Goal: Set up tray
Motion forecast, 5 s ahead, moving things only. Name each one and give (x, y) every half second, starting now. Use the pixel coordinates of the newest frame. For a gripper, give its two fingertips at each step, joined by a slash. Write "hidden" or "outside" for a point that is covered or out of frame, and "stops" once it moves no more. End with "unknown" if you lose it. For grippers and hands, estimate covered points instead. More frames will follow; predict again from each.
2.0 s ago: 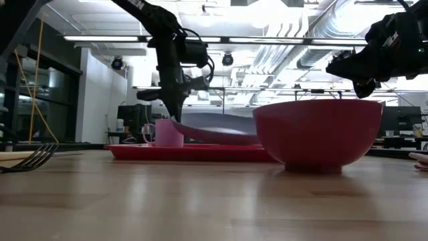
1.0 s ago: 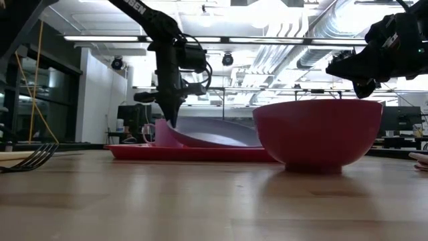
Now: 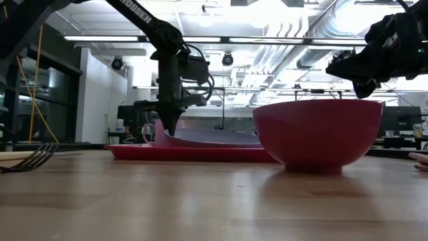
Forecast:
robot's left gripper: (169, 138)/(170, 138) (166, 138)/(169, 138) (166, 138)/(169, 138) (165, 138)/(169, 138) (160, 138)/(172, 138) (156, 129)/(168, 128) (188, 85)/(200, 81) (212, 43)/(224, 31) (234, 47)/(248, 33) (247, 54)/(263, 39) (246, 55)/(262, 41)

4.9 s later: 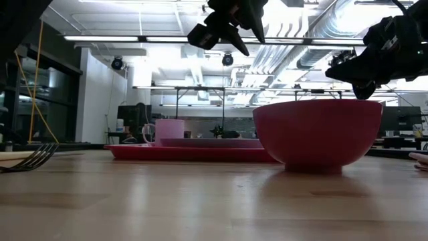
pink bowl: (317, 135) (317, 135) (317, 135) (317, 135) (317, 135) (317, 135) (317, 135) (315, 135) (312, 133) (310, 113) (310, 76)
robot's left gripper: (246, 55)/(262, 41) (245, 56)/(262, 42) (251, 80)/(269, 69) (246, 99)/(265, 90) (245, 116)/(264, 108) (248, 124)/(267, 117) (249, 138)/(269, 132) (247, 140)/(267, 135) (256, 138)/(258, 137) (257, 137)/(259, 136) (268, 113)/(270, 112)

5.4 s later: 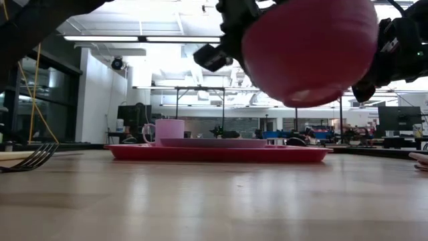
pink bowl: (310, 50) (287, 17) (272, 17) (257, 17) (250, 34) (242, 54) (233, 67) (226, 74) (222, 77) (218, 81) (214, 98)
robot's left gripper: (256, 82)/(257, 81) (237, 49)/(238, 48) (222, 42)/(223, 41) (215, 43)/(216, 42) (213, 57)/(214, 56) (212, 71)/(213, 70) (207, 79)/(208, 79) (203, 84)/(204, 83) (202, 85)/(202, 85) (199, 87)/(199, 87) (193, 106)/(193, 106)

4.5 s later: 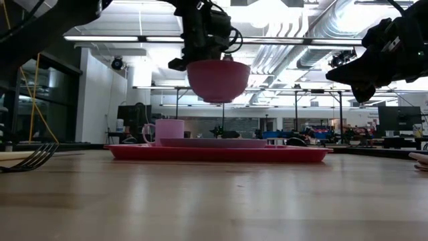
pink bowl: (218, 80) (214, 97) (212, 110) (216, 113) (213, 125) (213, 125) (214, 126) (212, 128) stops
robot's left gripper: (199, 87)/(199, 87) (194, 105)/(194, 105) (195, 113)/(196, 113) (198, 114)/(199, 113) (194, 127)/(195, 127) (194, 127)/(195, 127) (194, 127)/(194, 127) stops

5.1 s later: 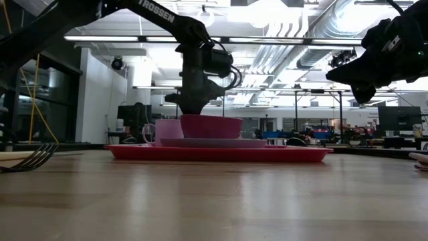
robot's left gripper: (190, 128)/(194, 128) (186, 128)/(194, 128) (184, 123)/(193, 122) (190, 89)/(199, 85) (184, 29)/(194, 21) outside outside outside outside outside (215, 21)/outside
robot's right gripper: (328, 77)/(328, 77) (328, 77)/(328, 77) (329, 77)/(328, 77) (329, 77)/(328, 77) (329, 77)/(329, 77) (329, 77)/(329, 77) (329, 76)/(329, 76) (332, 71)/(332, 71) (353, 60)/(353, 60) (390, 60)/(390, 60) outside

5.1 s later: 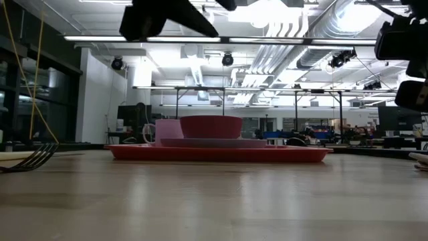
robot's left gripper: (215, 37)/(233, 7) (201, 77)/(217, 53) (164, 65)/(171, 42) (142, 72)/(144, 48) (116, 76)/(112, 50) (99, 81)/(91, 53) (93, 92)/(85, 66) (95, 90)/(84, 66) (91, 90)/(79, 64) stops
robot's right gripper: outside (424, 50)/(424, 50) (385, 39)/(385, 39) (385, 46)/(385, 46) outside outside outside outside outside outside outside

